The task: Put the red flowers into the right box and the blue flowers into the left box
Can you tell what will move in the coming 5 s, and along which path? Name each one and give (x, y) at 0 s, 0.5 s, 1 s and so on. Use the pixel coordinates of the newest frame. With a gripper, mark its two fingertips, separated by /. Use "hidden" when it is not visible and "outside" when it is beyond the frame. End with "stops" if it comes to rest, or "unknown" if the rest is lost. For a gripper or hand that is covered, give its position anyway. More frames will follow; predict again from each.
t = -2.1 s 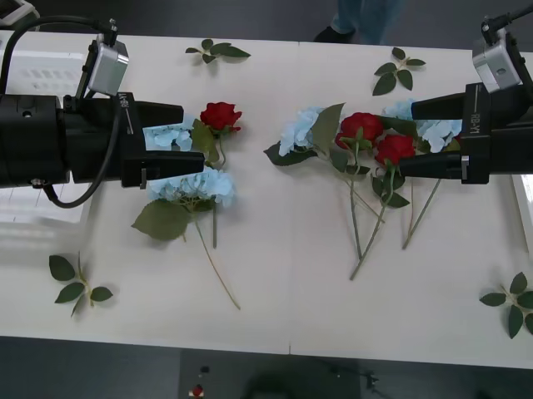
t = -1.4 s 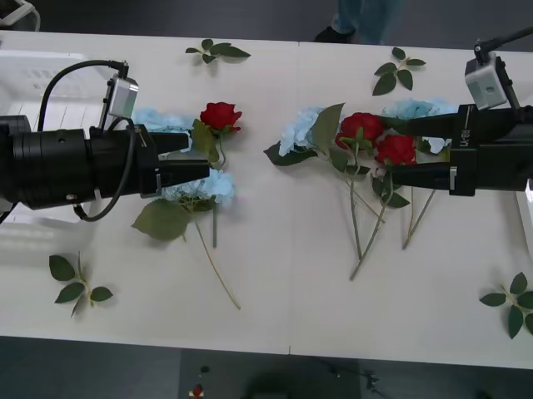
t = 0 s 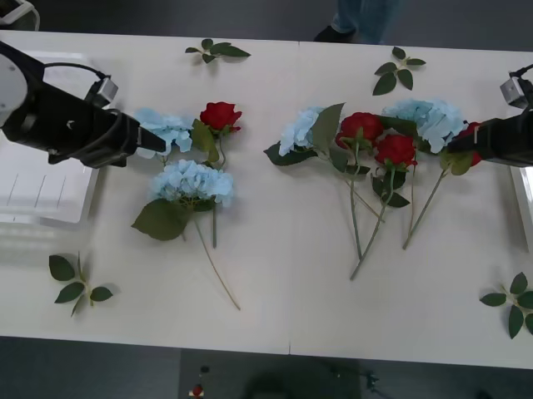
blue hydrangea: (164, 156) (164, 156) (162, 155) (164, 157) (166, 158) (156, 141) (131, 97) (72, 54) hidden (34, 134) (46, 132)
red rose: (451, 168) (451, 168) (450, 168) (451, 169) (454, 172) (453, 173) hidden hidden hidden (531, 142) hidden
robot's left gripper: (163, 147)/(129, 161) (178, 147)/(140, 156) (158, 154)/(118, 160) (178, 160)/(137, 162) (181, 160)/(141, 163) (173, 166)/(157, 166) (154, 133)/(154, 133) (43, 76)/(43, 76) outside (29, 138)/outside (157, 176)/(113, 167)
robot's right gripper: (452, 149)/(489, 156) (456, 157)/(491, 178) (433, 165)/(466, 184) (441, 169)/(465, 180) (449, 176)/(450, 176) (457, 154)/(458, 154) outside outside outside outside (491, 145)/outside

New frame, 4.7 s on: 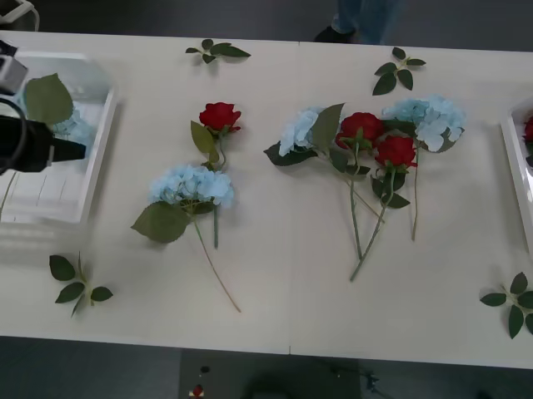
blue hydrangea: (44, 133) (47, 131) (47, 131) (47, 131) (47, 131) (47, 131) (47, 131) (47, 131) (47, 131) (60, 135) (59, 137)
blue hydrangea: (189, 215) (189, 215) (189, 215) (189, 215) (191, 216) (180, 190) (81, 119) (13, 82) (3, 90) (8, 145) (8, 145)
blue hydrangea: (422, 142) (422, 142) (422, 142) (423, 143) (428, 141) (428, 140) (435, 121) (444, 100) (414, 90) (369, 88) (327, 82)
robot's left gripper: (78, 151)/(33, 140) (180, 189)/(135, 185) (212, 213)/(167, 207) (211, 225)/(182, 221) (197, 223)/(196, 223) (183, 195)/(183, 195) (81, 130)/(80, 130) outside outside (9, 108)/outside (124, 156)/(81, 140)
robot's right gripper: outside (466, 145)/(505, 152) (424, 147)/(462, 156) (408, 154)/(446, 163) (420, 151)/(436, 155) (425, 153)/(425, 153) (428, 134)/(428, 134) (432, 123)/(432, 123) (391, 124)/(391, 124) (344, 125)/(344, 124) (294, 119)/(294, 119)

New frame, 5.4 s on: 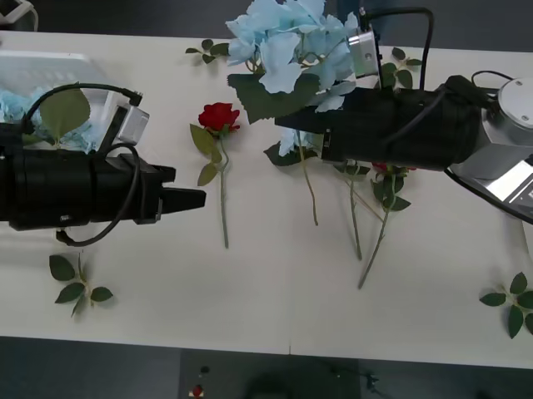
blue hydrangea: (293, 76) (283, 78) (283, 76) (283, 76) (277, 74) (262, 68) (152, 43) (36, 21) hidden hidden (15, 96)
robot's left gripper: (200, 197)/(174, 176) (228, 203)/(214, 166) (287, 240)/(281, 215) (328, 196)/(315, 174) (330, 175)/(328, 172) (303, 168)/(303, 168) (192, 129)/(192, 129) (41, 94)/(41, 94) outside outside (122, 98)/(84, 93)
robot's right gripper: (275, 111)/(275, 111) (266, 115)/(266, 115) (266, 114)/(266, 114) (266, 114)/(266, 114) (266, 114)/(266, 114) (262, 124)/(269, 105) (260, 131)/(272, 100) (321, 140)/(341, 133) (372, 155)/(402, 173) (371, 171)/(406, 188) (363, 178)/(391, 190)

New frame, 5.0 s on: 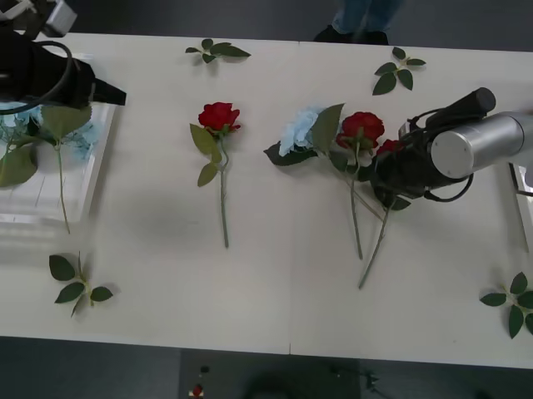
red rose: (390, 193) (416, 163) hidden hidden hidden hidden hidden hidden hidden hidden hidden
red rose: (356, 163) (356, 163) (356, 163) (356, 163) (356, 163) (356, 163) (356, 163) (356, 163) (356, 163) (359, 161) (370, 152)
red rose: (217, 155) (217, 155) (217, 155) (215, 157) (208, 164) (201, 171) (194, 179) (190, 185) (190, 185) (191, 180) (194, 155)
robot's left gripper: (122, 98)/(84, 93) (210, 129)/(166, 120) (246, 159)/(203, 149) (242, 172)/(201, 164) (234, 185)/(202, 179) (221, 183)/(221, 183) (190, 211)/(185, 210) (207, 195)/(165, 188) (216, 172)/(174, 167) (215, 189)/(178, 183) (219, 182)/(217, 182)
robot's right gripper: (363, 178)/(391, 190) (390, 165)/(390, 165) (493, 119)/(493, 118) outside outside outside (502, 141)/outside (402, 130)/(439, 145) (341, 152)/(381, 163) (331, 164)/(362, 172) (348, 169)/(348, 169)

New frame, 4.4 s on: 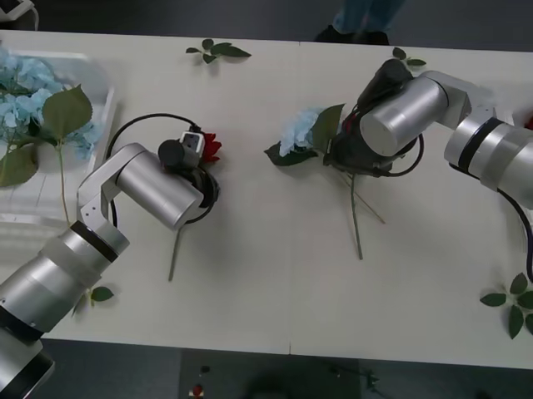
red rose: (356, 163) (368, 154) (380, 145) (523, 112) hidden hidden hidden hidden hidden hidden hidden
red rose: (190, 185) (193, 160) (197, 135) (209, 79) (213, 65) (247, 66) (286, 80) (290, 67) (285, 48) (310, 43) (331, 46)
robot's left gripper: (216, 191)/(176, 184) (217, 188)/(209, 187) (203, 140)/(202, 140) (219, 90)/(218, 90) (223, 67)/(223, 67) (237, 51)/(237, 50) (311, 96)/(311, 96) (311, 63)/(311, 63) (282, 27)/(282, 28) (320, 13)/(320, 13) (344, 28)/(344, 29)
robot's right gripper: (327, 162)/(366, 171) (347, 168)/(349, 169) (377, 150)/(377, 150) (531, 129)/(531, 129) outside outside outside (466, 111)/(487, 110) (439, 130)/(433, 113) (401, 158)/(384, 132) (349, 165)/(342, 138)

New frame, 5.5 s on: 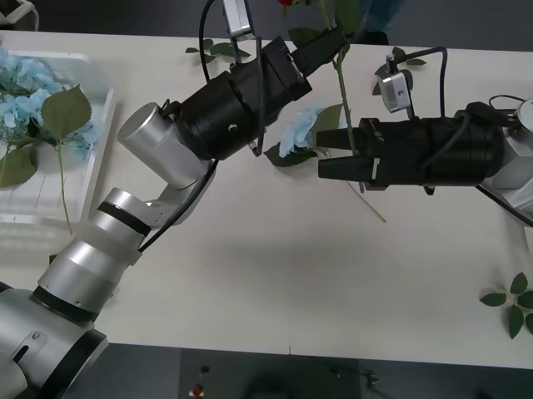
red rose: (335, 52) (337, 53) (336, 53) (450, 50) (518, 48) hidden (518, 144) (502, 175) stops
robot's left gripper: (343, 30)/(343, 30) (344, 31)/(343, 33) (294, 57)/(289, 61) (199, 113)/(191, 104) (168, 101)/(158, 95) (181, 158)/(172, 137) (220, 181)/(214, 165) (220, 176)/(215, 161) (220, 173)/(214, 158) (220, 173)/(214, 158) (222, 174)/(212, 154)
robot's right gripper: (318, 165)/(316, 139) (314, 152)/(313, 149) (315, 151)/(315, 150) (451, 131)/(451, 131) outside outside outside (469, 142)/(498, 144) (355, 161)/(383, 143) (316, 173)/(344, 153) (315, 169)/(329, 160)

